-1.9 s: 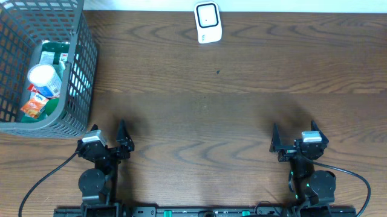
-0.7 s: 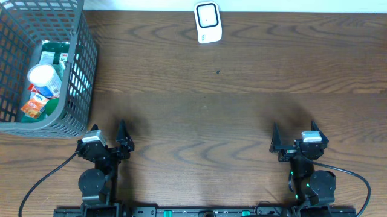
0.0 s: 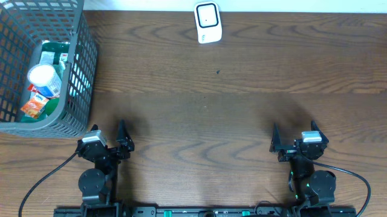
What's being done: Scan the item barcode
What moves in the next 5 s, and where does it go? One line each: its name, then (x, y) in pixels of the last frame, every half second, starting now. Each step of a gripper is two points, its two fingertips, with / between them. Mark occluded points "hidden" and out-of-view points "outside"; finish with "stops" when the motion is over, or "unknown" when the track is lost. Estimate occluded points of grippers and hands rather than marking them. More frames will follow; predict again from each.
robot's left gripper: (97, 126)/(122, 122) (97, 126)/(122, 122) (102, 126)/(127, 124) (74, 115)/(107, 112) (28, 45)/(71, 37) (2, 34)/(34, 21) (19, 83)/(44, 68) (16, 97)/(41, 80) (15, 109)/(41, 89) (36, 115)/(56, 97) (45, 119)/(63, 100)
robot's right gripper: (276, 124)/(309, 122) (276, 124)/(309, 122) (271, 123)/(305, 117) (278, 119)/(314, 111) (285, 89)/(323, 84) (266, 92)/(299, 92) (257, 95)/(287, 96) (257, 95)/(286, 96) stops

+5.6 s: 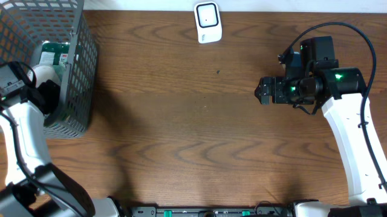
green-lidded jar: hidden hidden hidden (48, 88) hidden hidden (192, 96) (210, 117) (210, 127) (205, 135) (202, 139)
robot's left gripper: (45, 114)/(62, 95) (44, 116)/(61, 97) (54, 123)/(71, 105) (48, 115)/(62, 100) outside/(15, 54) (71, 57)/(98, 49) (176, 84)/(198, 88) (202, 111)/(221, 117) (200, 121)/(220, 128) (202, 112)/(227, 121) (179, 86)/(206, 92)
robot's right gripper: (256, 92)/(286, 93) (256, 92)/(286, 93) (256, 92)/(286, 93) (256, 92)/(286, 93) (256, 90)/(286, 91) (258, 84)/(287, 89) (295, 91)/(322, 105) (302, 92)/(329, 107) (302, 92)/(329, 107) (302, 92)/(329, 108) (288, 97)/(316, 110)

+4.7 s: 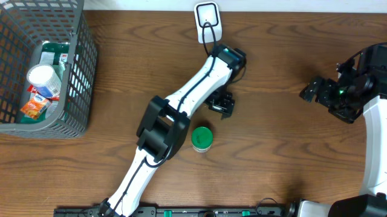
green-lidded jar: (202, 139) (202, 139) (202, 139) (202, 139) hidden hidden (222, 116) (221, 117) (214, 122) (213, 131) (212, 139)
robot's left gripper: (196, 109)/(220, 118) (142, 61)/(175, 60) (26, 64)/(59, 44) (19, 68)/(51, 47) (20, 68)/(52, 47) (20, 69)/(52, 48) (20, 70)/(52, 48) (20, 70)/(52, 49) (21, 72)/(53, 50) (28, 69)/(61, 49) (34, 69)/(65, 51)
robot's right gripper: (301, 94)/(328, 109) (262, 99)/(290, 106) (209, 119)/(238, 114) (189, 148)/(217, 138) (201, 142)/(217, 134) (217, 126)/(234, 109) (209, 97)/(240, 89) (216, 111)/(238, 131) (210, 107)/(228, 130) (214, 103)/(241, 114) (203, 123)/(208, 122)

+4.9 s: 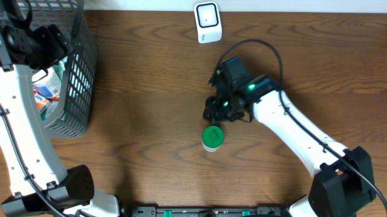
green-lidded jar: (212, 139) (212, 140) (212, 142) (213, 138) (211, 132) (213, 132) (217, 133) stops
robot's left gripper: (34, 69)/(65, 51) (34, 70)/(65, 51) (34, 70)/(65, 51) (34, 70)/(65, 51) (34, 71)/(66, 52) (37, 71)/(68, 52) (39, 70)/(70, 52) (48, 66)/(80, 50) (51, 53)/(84, 41) outside/(35, 21) (3, 60)/(34, 45)
robot's right gripper: (204, 117)/(213, 116) (207, 132)/(207, 132) (205, 123)/(206, 123) (198, 109)/(217, 104) (203, 108)/(210, 107) (195, 128)/(200, 127) (185, 124)/(200, 119) (205, 105)/(228, 103) (222, 96)/(248, 98) (241, 102)/(269, 105) (242, 102)/(271, 105)

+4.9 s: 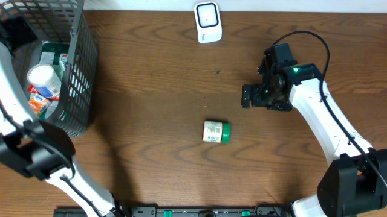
white tub with blue label: (44, 81) (44, 81) (45, 81) (38, 74) (15, 48) (99, 81) (150, 107) (166, 132) (168, 134) stops
robot's left gripper: outside/(30, 40) (26, 76)/(53, 63) (33, 80)/(55, 70) (26, 72)/(49, 61) outside/(3, 23) (78, 72)/(111, 67) (143, 95)/(170, 100) (158, 124)/(180, 129) (162, 124)/(183, 129) (163, 120)/(188, 126) (154, 68)/(182, 74)

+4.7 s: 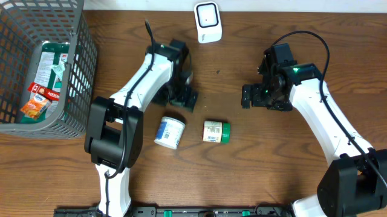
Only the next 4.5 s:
small mint-green packet: (61, 71) (61, 71) (61, 71) (61, 71) hidden hidden hidden (180, 71) (185, 88) (186, 92)
orange packet: (35, 105) (35, 105) (35, 105) hidden hidden hidden hidden (34, 98) stops
robot's left gripper: (166, 106)/(191, 113) (93, 11)/(131, 10) outside/(31, 29) (39, 81)/(64, 64) (58, 82)/(80, 68) (67, 75)/(70, 73) (29, 38)/(34, 35) (160, 64)/(165, 64) (180, 89)/(201, 91) (161, 57)/(188, 57)

